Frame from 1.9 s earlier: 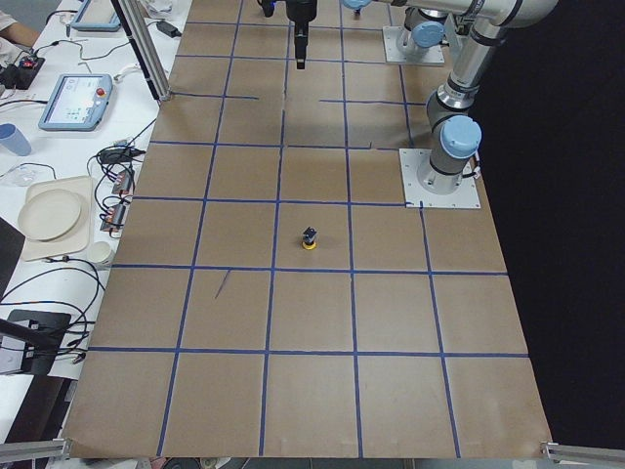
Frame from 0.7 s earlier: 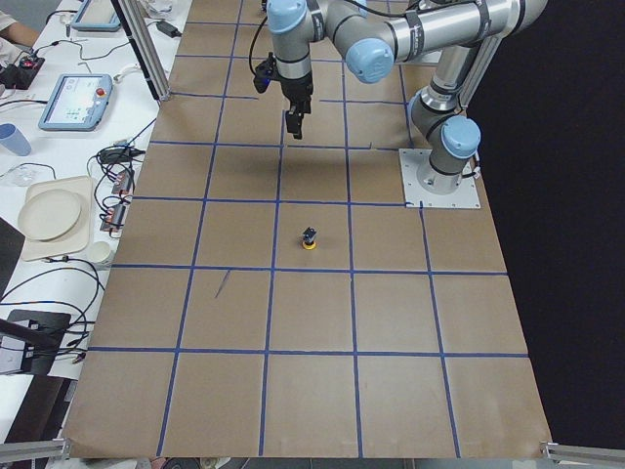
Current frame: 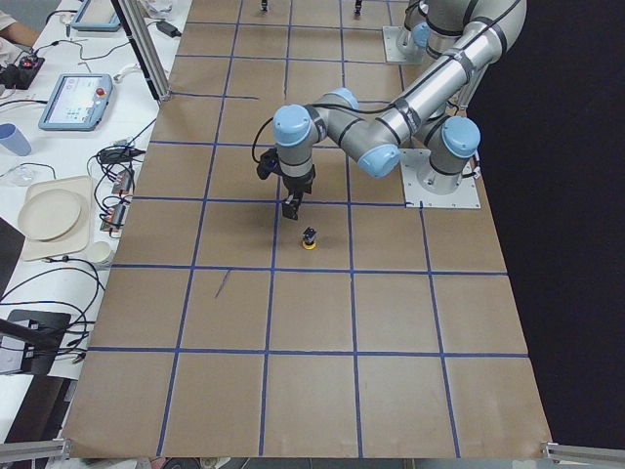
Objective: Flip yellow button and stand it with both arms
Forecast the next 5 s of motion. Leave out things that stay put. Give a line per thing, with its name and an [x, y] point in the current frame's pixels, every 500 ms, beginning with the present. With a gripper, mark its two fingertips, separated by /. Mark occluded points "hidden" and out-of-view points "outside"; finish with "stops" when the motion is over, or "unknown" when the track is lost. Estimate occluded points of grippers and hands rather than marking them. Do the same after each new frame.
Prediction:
yellow and black push button: [309, 238] [309, 238] [309, 238] [309, 238] [309, 238] [306, 226] [303, 178] [302, 100] hidden hidden hidden
robot's left gripper: [296, 219]/[309, 195] [300, 242]/[314, 218] [303, 244]/[317, 221] [304, 244]/[318, 223] [307, 243]/[318, 226] [306, 237]/[313, 228] [303, 180]/[310, 171] [299, 101]/[305, 91] [308, 34]/[313, 21] outside outside

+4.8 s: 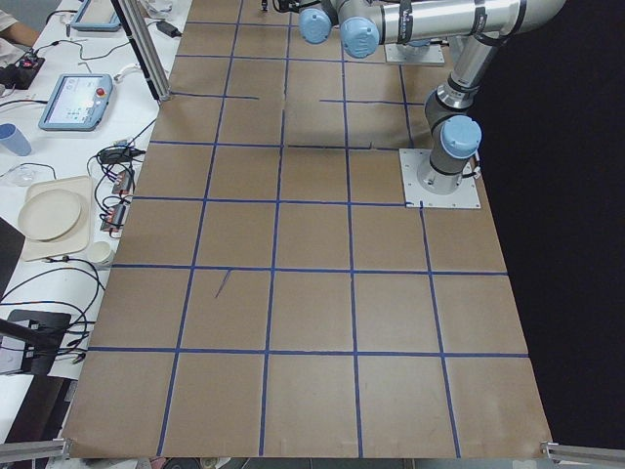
robot's left gripper: outside outside outside outside outside outside outside outside [308, 6]/outside [292, 20]/outside [287, 52]/[288, 25]

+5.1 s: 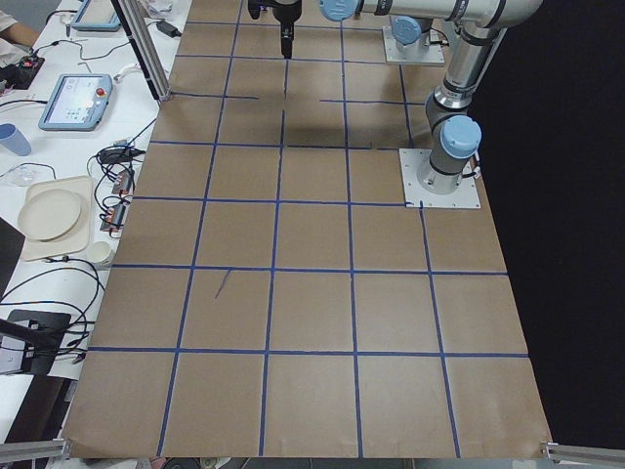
robot's left gripper: [288, 60]/[289, 34] [295, 76]/[298, 56] [299, 82]/[301, 64] [296, 81]/[298, 62] [294, 78]/[296, 59] [293, 76]/[296, 58] [293, 70]/[299, 51] [295, 69]/[300, 48] [295, 71]/[299, 51] [295, 74]/[299, 55] [296, 77]/[299, 58]
robot's right gripper: outside outside outside outside outside [321, 1]/[313, 0] [324, 0]/outside outside outside outside outside

